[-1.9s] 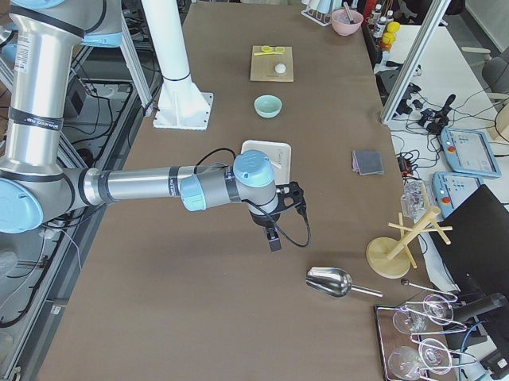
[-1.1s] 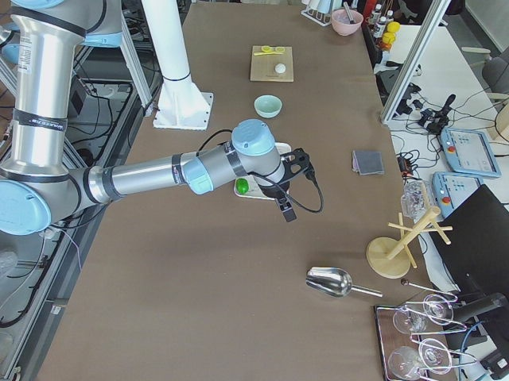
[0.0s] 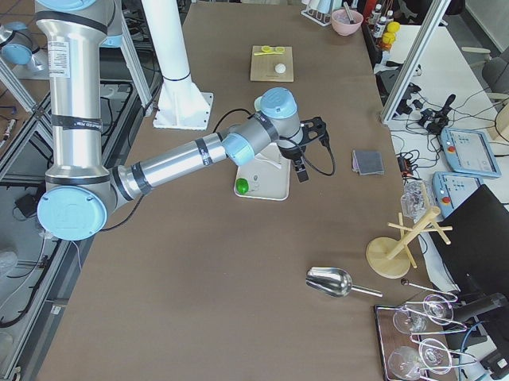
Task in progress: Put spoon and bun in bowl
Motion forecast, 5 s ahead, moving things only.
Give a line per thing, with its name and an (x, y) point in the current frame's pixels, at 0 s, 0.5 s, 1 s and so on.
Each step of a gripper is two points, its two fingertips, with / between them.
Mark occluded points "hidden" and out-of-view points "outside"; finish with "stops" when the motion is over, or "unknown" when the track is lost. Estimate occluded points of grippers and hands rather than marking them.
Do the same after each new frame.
white spoon: (267, 160) (267, 160) (267, 160) (267, 160) (268, 149) (269, 134) (270, 119) (270, 110) (270, 104) (273, 106) (274, 109)
robot's left gripper: outside (299, 3)/(292, 7) (299, 8)/(293, 13) (299, 8)/(293, 13) (299, 9)/(293, 14) (299, 9)/(292, 14) (298, 11)/(292, 15) (298, 12)/(291, 17) (297, 13)/(291, 17) (297, 13)/(291, 18) (298, 17)/(292, 22)
robot's right gripper: (295, 157)/(303, 179) (287, 150)/(287, 169) (276, 152)/(272, 168) (273, 156)/(268, 170) (271, 161)/(268, 169) (272, 156)/(272, 157) (275, 127)/(275, 128) (276, 107)/(275, 108) (274, 104)/(273, 105) (274, 104)/(272, 106) (278, 92)/(271, 104)

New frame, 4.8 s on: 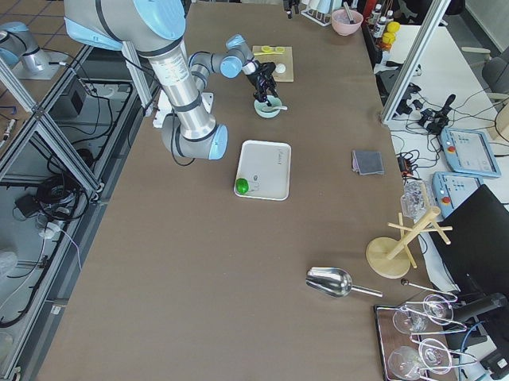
round white bun: (280, 68) hidden hidden hidden hidden hidden hidden hidden (267, 98) (266, 102) (265, 105)
robot's left gripper: (297, 14)/(291, 18) (297, 30)/(292, 35) (289, 56)/(284, 62) (284, 62)/(280, 68) (283, 64)/(281, 67) (286, 65)/(285, 65) (285, 73)/(285, 74) (275, 88)/(275, 88) (268, 93)/(268, 94) (269, 86)/(265, 91) (288, 60)/(283, 67)
robot's right gripper: (276, 100)/(271, 107) (283, 95)/(278, 108) (294, 109)/(294, 123) (296, 121)/(299, 137) (295, 125)/(298, 140) (296, 126)/(299, 142) (298, 137)/(304, 154) (294, 154)/(303, 172) (290, 165)/(299, 184) (284, 180)/(291, 200) (281, 200)/(286, 221)

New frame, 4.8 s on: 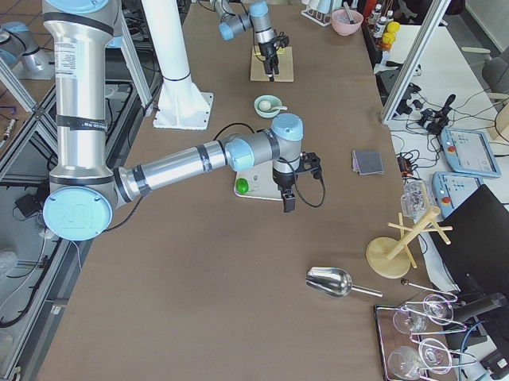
robot's left gripper: (278, 74)/(273, 81) (298, 38)/(292, 45) (305, 2)/(298, 10) outside outside outside stops
robot's right gripper: (281, 191)/(287, 211) (279, 213)/(284, 237) (270, 231)/(271, 258) (265, 235)/(266, 262) stops

